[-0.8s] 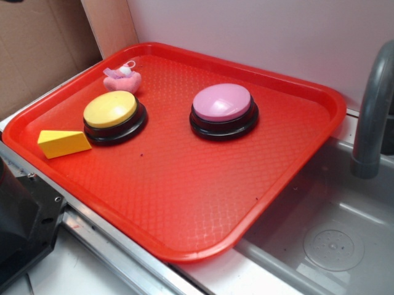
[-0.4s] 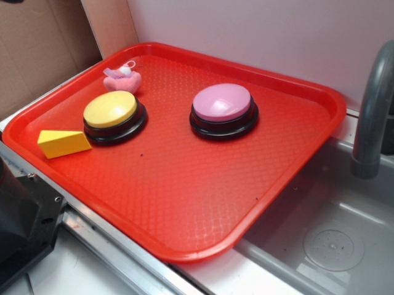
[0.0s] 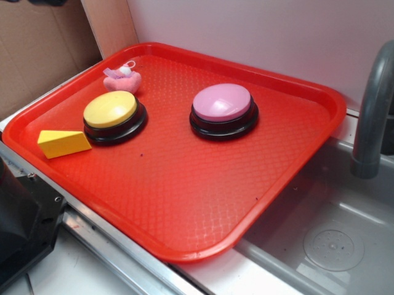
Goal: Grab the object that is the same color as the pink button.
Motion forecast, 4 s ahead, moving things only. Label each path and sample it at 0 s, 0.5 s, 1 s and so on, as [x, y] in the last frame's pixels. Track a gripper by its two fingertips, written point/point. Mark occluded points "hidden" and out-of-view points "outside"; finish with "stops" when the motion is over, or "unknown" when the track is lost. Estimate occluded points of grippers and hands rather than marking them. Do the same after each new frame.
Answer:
pink plush toy: [122, 81] [122, 81] [122, 81] [122, 81] [127, 81] [124, 81] [121, 66] [100, 69] [88, 71]
robot's right gripper: [24, 5]/[60, 7] [68, 19]/[112, 15] [82, 44]/[124, 33] [100, 77]/[138, 65] [108, 92]/[145, 80] [112, 94]/[141, 83] [113, 76]/[140, 70] [107, 62]/[134, 60] [97, 93]/[122, 95]

